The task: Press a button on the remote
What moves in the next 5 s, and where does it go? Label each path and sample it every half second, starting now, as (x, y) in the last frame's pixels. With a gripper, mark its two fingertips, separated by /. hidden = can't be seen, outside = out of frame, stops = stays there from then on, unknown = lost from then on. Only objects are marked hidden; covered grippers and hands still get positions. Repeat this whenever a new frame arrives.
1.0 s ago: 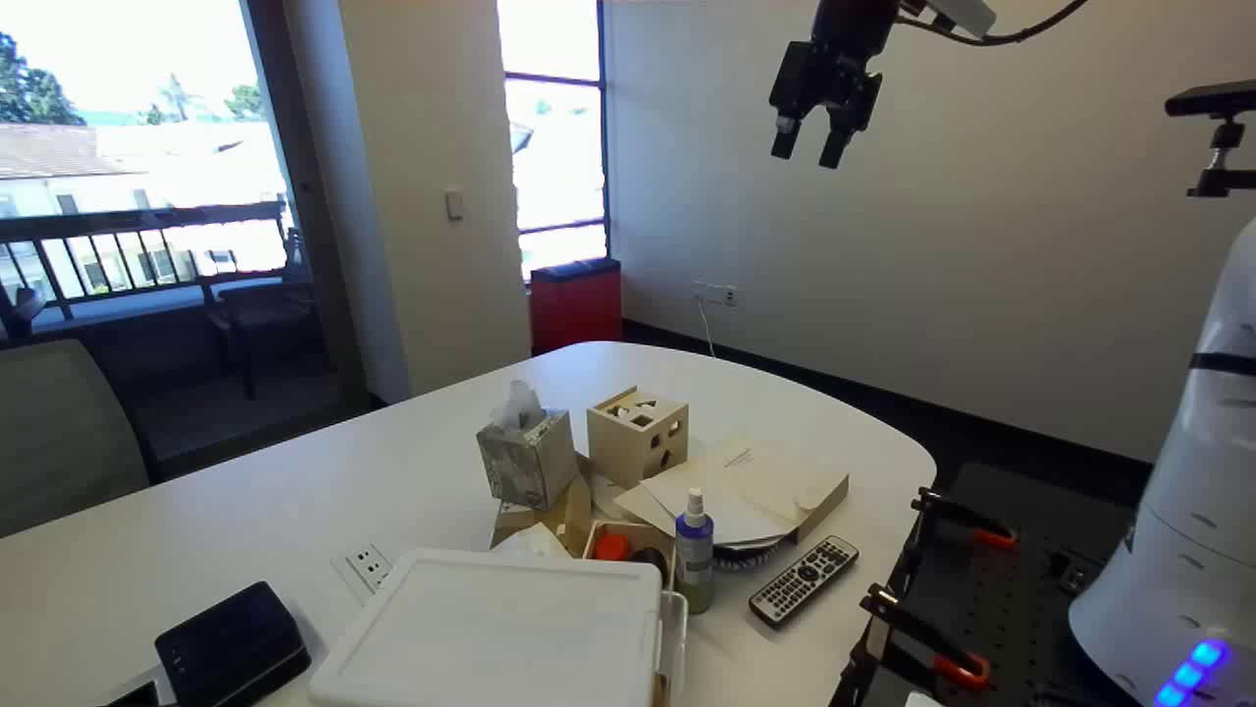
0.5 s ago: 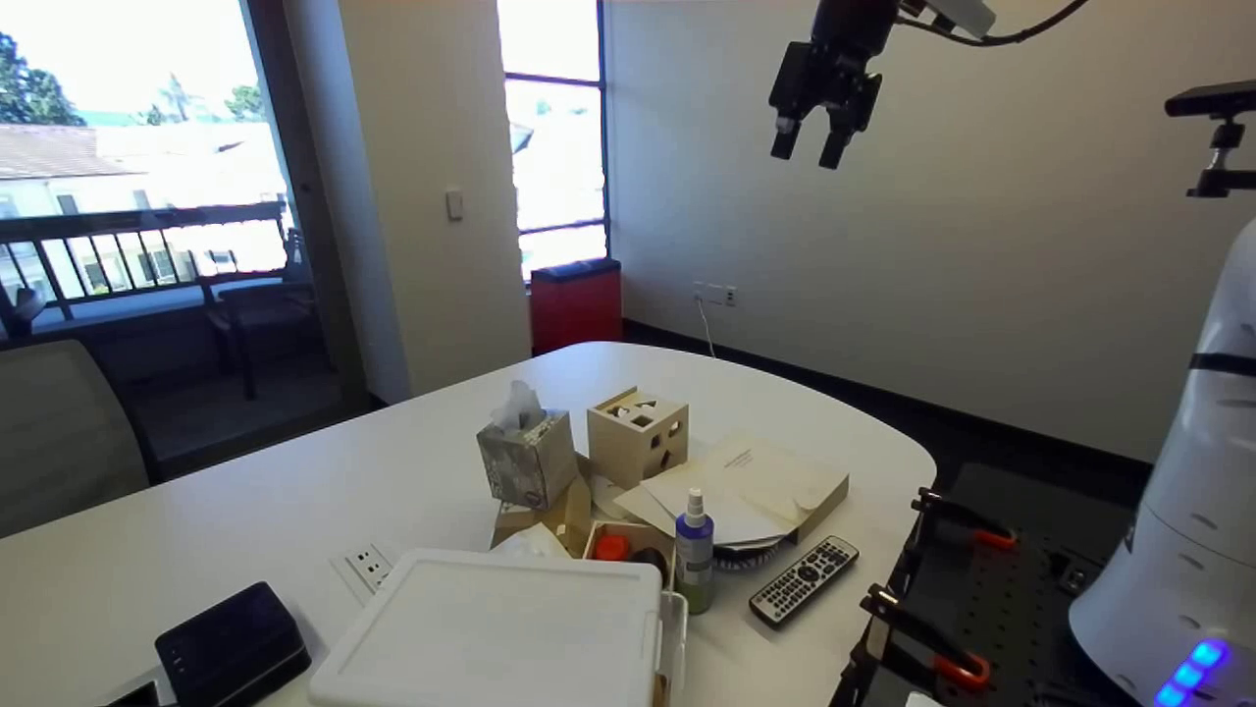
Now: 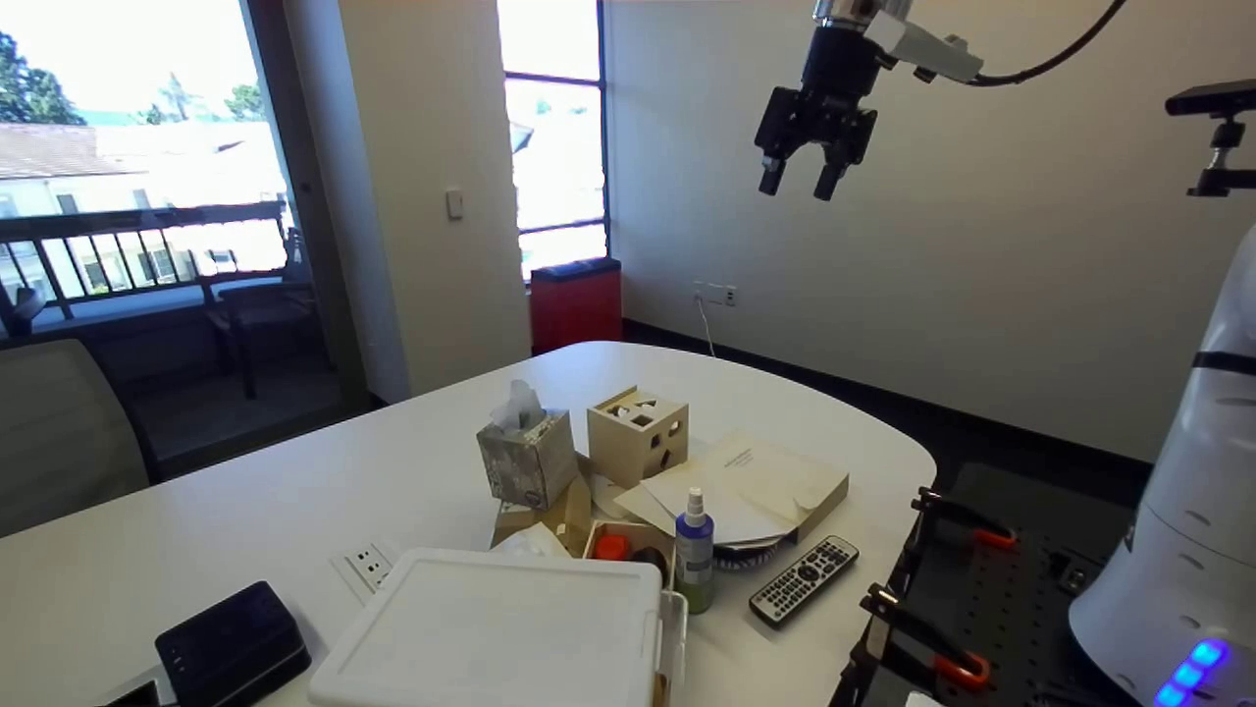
gripper: (816, 198)/(768, 193) (842, 301)/(786, 301) (840, 378)/(782, 382) (838, 455)/(780, 460) (830, 499)/(805, 501) (820, 520)/(819, 520) (825, 543)/(824, 543) (829, 564)/(829, 564) (822, 577)/(822, 577) stops

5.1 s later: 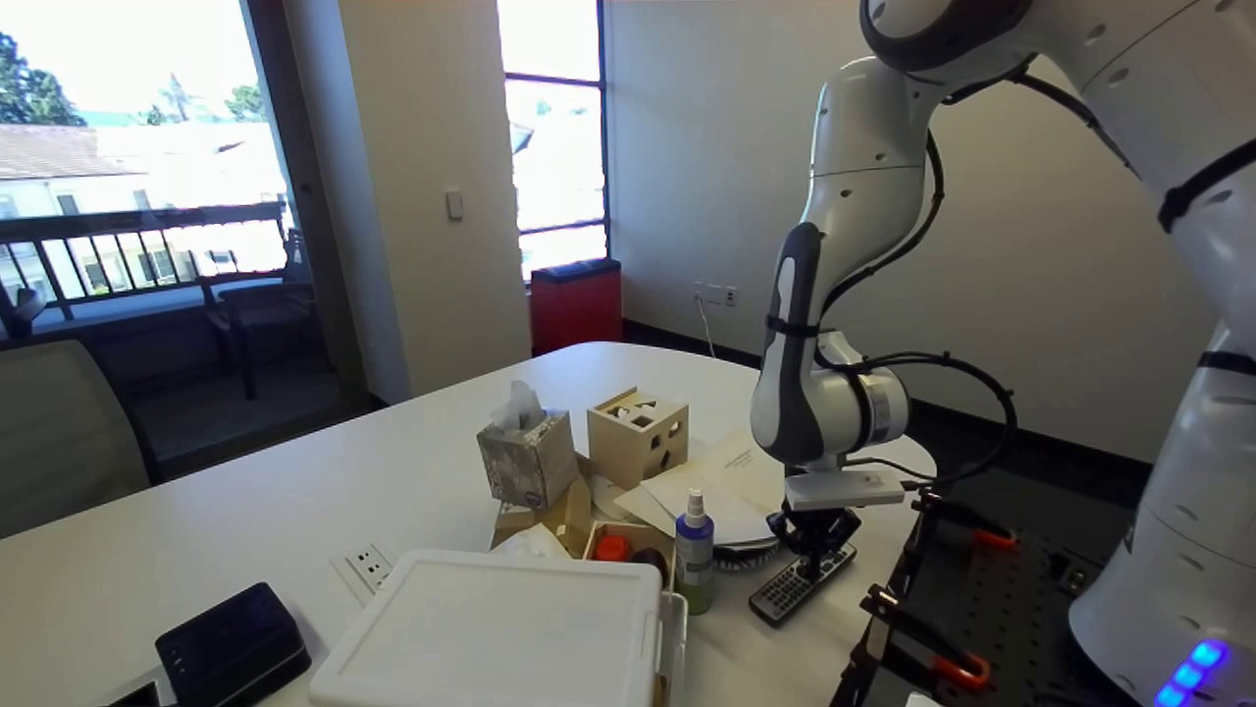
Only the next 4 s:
gripper: (815, 573)/(814, 573) (815, 573)/(814, 573) (815, 573)/(814, 573) (816, 572)/(815, 572) (812, 567)/(811, 567) (803, 526)/(802, 526) (812, 460)/(781, 465) (798, 394)/(746, 404) (793, 354)/(738, 363)

